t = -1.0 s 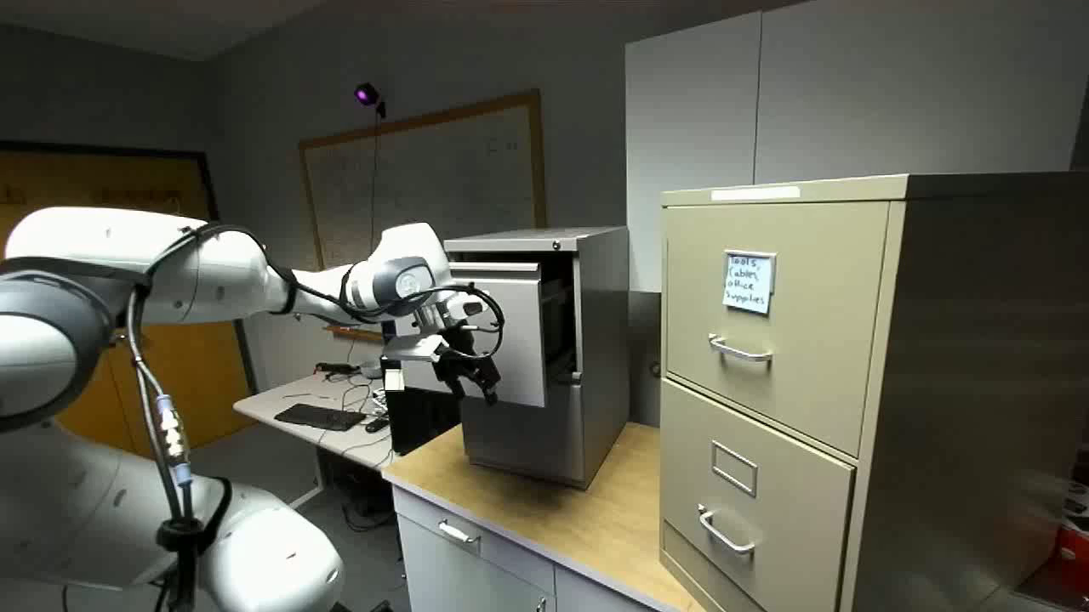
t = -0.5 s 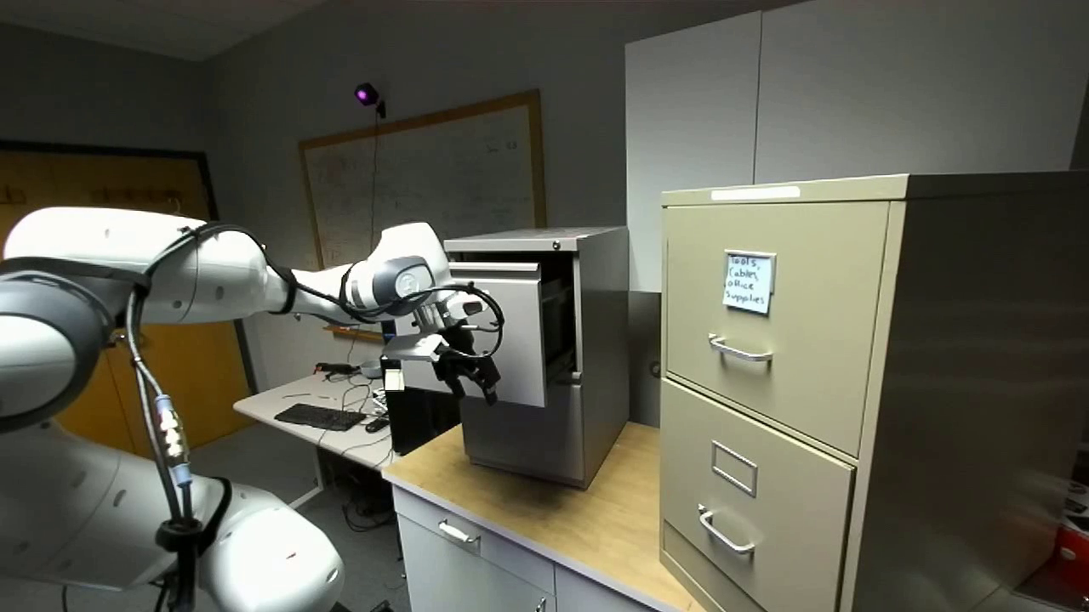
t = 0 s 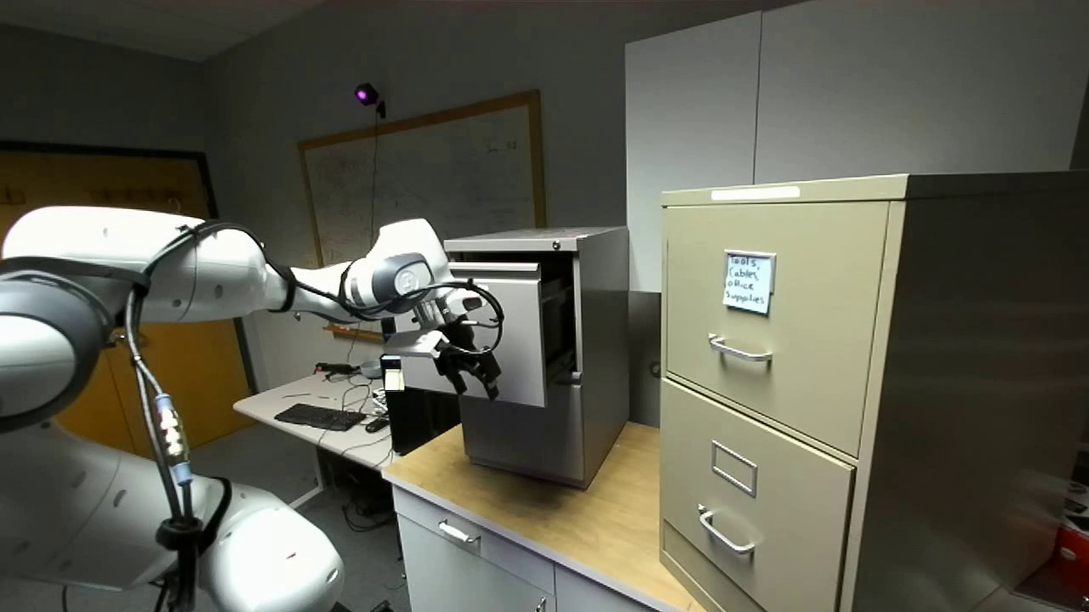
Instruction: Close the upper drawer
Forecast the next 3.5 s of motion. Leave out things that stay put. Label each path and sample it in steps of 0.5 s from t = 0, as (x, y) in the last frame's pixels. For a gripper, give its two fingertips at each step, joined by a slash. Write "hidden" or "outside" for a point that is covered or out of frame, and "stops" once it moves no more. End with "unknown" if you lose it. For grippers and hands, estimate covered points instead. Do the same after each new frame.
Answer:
gray metal cabinet drawer: (483, 330) (483, 330) (483, 330) (485, 330) (491, 327) (499, 323) (507, 318) (514, 315)
gripper: (495, 396)/(465, 392) (493, 359)/(467, 354) (493, 308)/(484, 305) (495, 272)/(495, 272) (501, 272)/(501, 272) (508, 268)/(508, 268) (521, 263)/(521, 263) (525, 262)/(525, 262)

